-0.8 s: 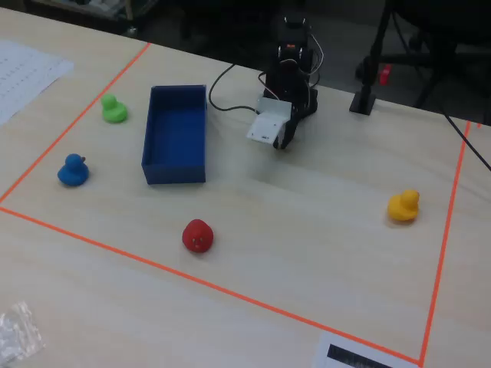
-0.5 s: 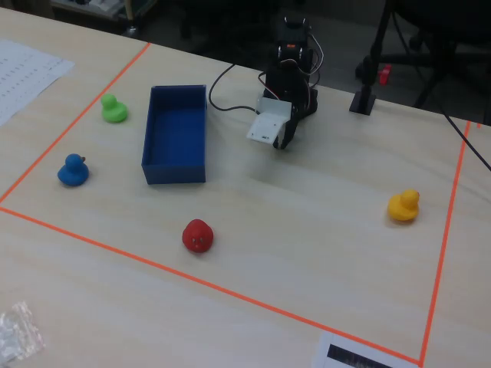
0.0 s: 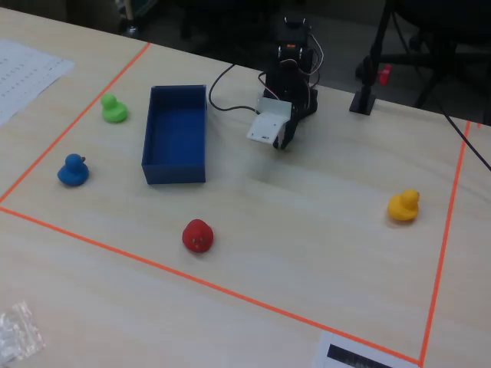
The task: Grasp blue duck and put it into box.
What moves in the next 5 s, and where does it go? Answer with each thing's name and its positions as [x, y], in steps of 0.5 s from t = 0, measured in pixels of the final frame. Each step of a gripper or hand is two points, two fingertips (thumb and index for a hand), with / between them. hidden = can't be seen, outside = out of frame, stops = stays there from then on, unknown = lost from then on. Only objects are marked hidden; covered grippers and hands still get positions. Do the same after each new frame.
black robot gripper: [276, 148]/[282, 149] [276, 148]/[282, 149] [275, 148]/[280, 148] [222, 116]/[229, 121] [99, 38]/[104, 52] [74, 89]/[77, 107] [63, 107]/[69, 127] [53, 124]/[60, 146] [57, 142]/[67, 166] [63, 158]/[73, 182] [64, 163]/[68, 173]
human hand: outside outside outside outside outside outside outside [472, 186]/[485, 192] [464, 203]/[489, 222] [455, 216]/[485, 240] [448, 214]/[479, 237]

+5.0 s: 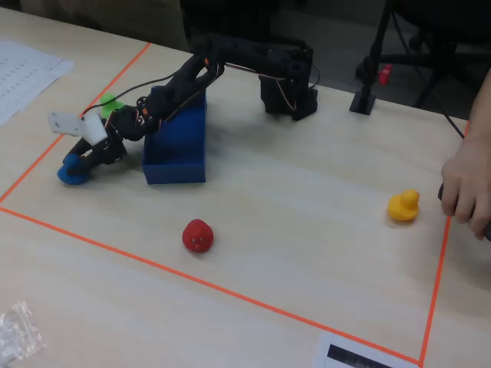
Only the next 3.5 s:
blue rubber duck: [74, 169] [74, 149] [160, 107] [174, 120] [186, 130] stops
black robot gripper: [64, 163]/[68, 173] [64, 144]/[65, 153] [151, 107]/[154, 111] [156, 111]/[165, 125] [167, 117]/[180, 136] [202, 127]/[212, 140] [238, 137]/[245, 143] [259, 143]/[264, 145]

